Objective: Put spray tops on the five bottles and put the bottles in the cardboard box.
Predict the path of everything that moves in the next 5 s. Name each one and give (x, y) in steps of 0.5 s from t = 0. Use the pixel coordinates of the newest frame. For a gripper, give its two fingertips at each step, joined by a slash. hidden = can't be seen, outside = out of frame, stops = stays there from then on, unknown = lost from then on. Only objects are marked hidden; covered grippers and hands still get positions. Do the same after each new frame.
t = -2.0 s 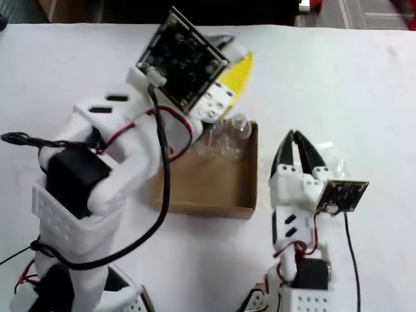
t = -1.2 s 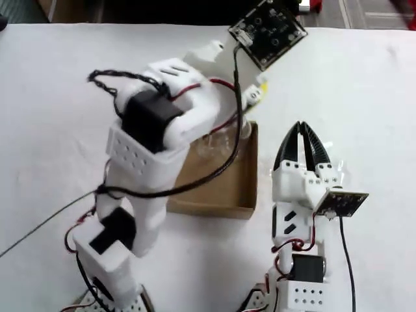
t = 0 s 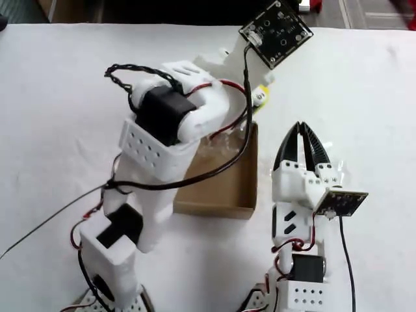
left gripper: (252, 79)/(266, 91) (254, 77)/(269, 88) (257, 60)/(272, 73) (257, 70)/(272, 83) (255, 83)/(270, 95) (250, 97)/(265, 109) (242, 103)/(258, 116) (235, 100)/(260, 117) (230, 69)/(267, 90) (147, 40)/(172, 53) (89, 67)/(102, 71)
right gripper: (298, 121)/(303, 121) (287, 123)/(292, 123) stops

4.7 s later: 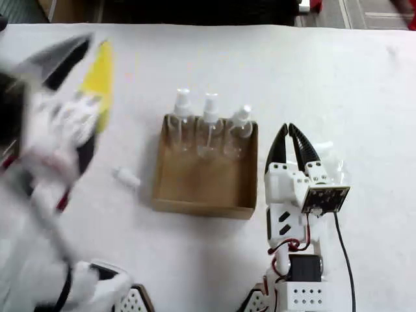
left gripper: (92, 34)/(107, 40) (88, 89)/(99, 92) (85, 132)/(92, 134) (89, 135)/(96, 136) (93, 138)/(100, 138) (96, 139)/(103, 139) stops
right gripper: (285, 123)/(291, 123) (284, 124)/(289, 124) (282, 125)/(287, 125) (280, 125)/(285, 125) (278, 126)/(283, 125) (276, 126)/(281, 125) (277, 126)/(282, 126) (277, 126)/(283, 126) (327, 125)/(332, 126) (349, 110)/(354, 111) (346, 138)/(360, 140)

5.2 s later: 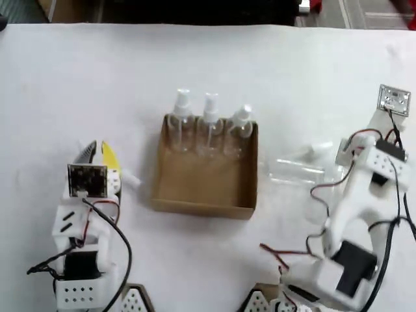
clear plastic bottle: (329, 187) (329, 187) (329, 187) (334, 177) (350, 155) (362, 143) (318, 135) (242, 123) (211, 133) (172, 156) (173, 158)
left gripper: (96, 140)/(103, 140) (97, 141)/(103, 141) (97, 141)/(103, 141) (97, 141)/(103, 141) (97, 141)/(103, 141) (97, 141)/(103, 141) (102, 148)/(119, 152) (110, 161)/(144, 170) (159, 181)/(194, 210) (155, 166)/(187, 194) (142, 160)/(177, 183)
right gripper: (343, 153)/(361, 156) (337, 153)/(358, 157) (333, 155)/(351, 159) (340, 144)/(355, 148) (360, 117)/(375, 122) (376, 101)/(391, 107) (325, 86)/(341, 88) (233, 66)/(251, 62) (211, 84)/(225, 81) (164, 121)/(176, 115) (164, 128)/(177, 121)

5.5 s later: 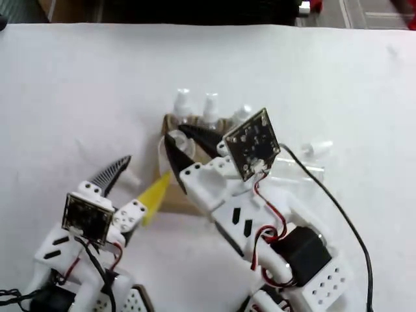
clear plastic bottle: (176, 158) (182, 157) (182, 164) (182, 170) (180, 172) stops
left gripper: (131, 155)/(170, 172) (103, 161)/(144, 170) (62, 140)/(100, 132) (61, 139)/(98, 130) (64, 140)/(101, 130) (64, 140)/(101, 130) (64, 140)/(101, 130) (65, 141)/(102, 131) (65, 141)/(102, 131) (66, 137)/(105, 134) (76, 143)/(106, 155)
right gripper: (166, 134)/(179, 125) (175, 134)/(187, 128) (174, 143)/(185, 137) (169, 146)/(180, 142) (166, 148)/(176, 143) (168, 148)/(182, 141) (170, 146)/(193, 135) (170, 145)/(207, 129) (211, 143)/(250, 124) (256, 146)/(294, 139) (269, 141)/(306, 140)

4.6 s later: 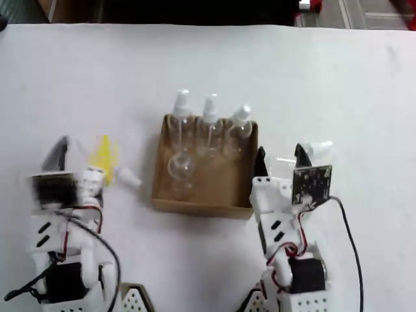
white spray top: (121, 173) (121, 173) (121, 173) (121, 173) (121, 173) (121, 188) (121, 197) (120, 197) (119, 195) (117, 187) (133, 172)
left gripper: (66, 136)/(106, 135) (79, 144)/(107, 160) (91, 153)/(107, 184) (79, 134)/(105, 153) (82, 138)/(98, 162) (73, 161)/(88, 189) (77, 178)/(90, 207) (98, 183)/(111, 210) (111, 185)/(122, 208) (112, 181)/(120, 198) (129, 165)/(141, 181)
right gripper: (261, 146)/(298, 143) (271, 140)/(307, 139) (280, 133)/(317, 135) (280, 133)/(317, 135) (280, 133)/(317, 135) (280, 133)/(317, 135) (280, 133)/(317, 135) (280, 133)/(317, 135) (280, 133)/(317, 135) (280, 133)/(317, 135) (280, 134)/(304, 135)

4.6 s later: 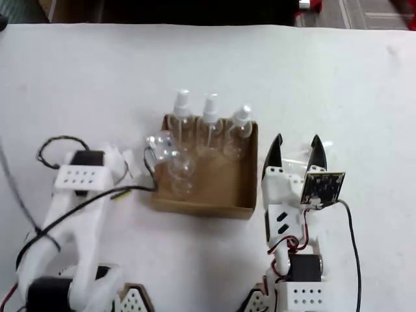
white spray top: (117, 186) (136, 169) (156, 151) (199, 170) (217, 182) (217, 189) (217, 196) hidden hidden hidden hidden
left gripper: (112, 180)/(119, 196) (133, 161)/(147, 177) (155, 142)/(174, 157) (199, 160)/(211, 178) (219, 170)/(228, 190) (222, 175)/(230, 195) (224, 181)/(233, 201) (217, 194)/(224, 215) (209, 207)/(216, 229) (208, 228)/(213, 248) (218, 236)/(226, 262)
right gripper: (280, 133)/(317, 135) (280, 134)/(301, 135) (280, 135)/(285, 136) (261, 151)/(266, 149) (251, 158)/(255, 155) (245, 158)/(250, 156) (240, 158)/(245, 157) (262, 151)/(267, 151) (283, 144)/(289, 145) (326, 139)/(330, 141) (352, 138)/(356, 141)

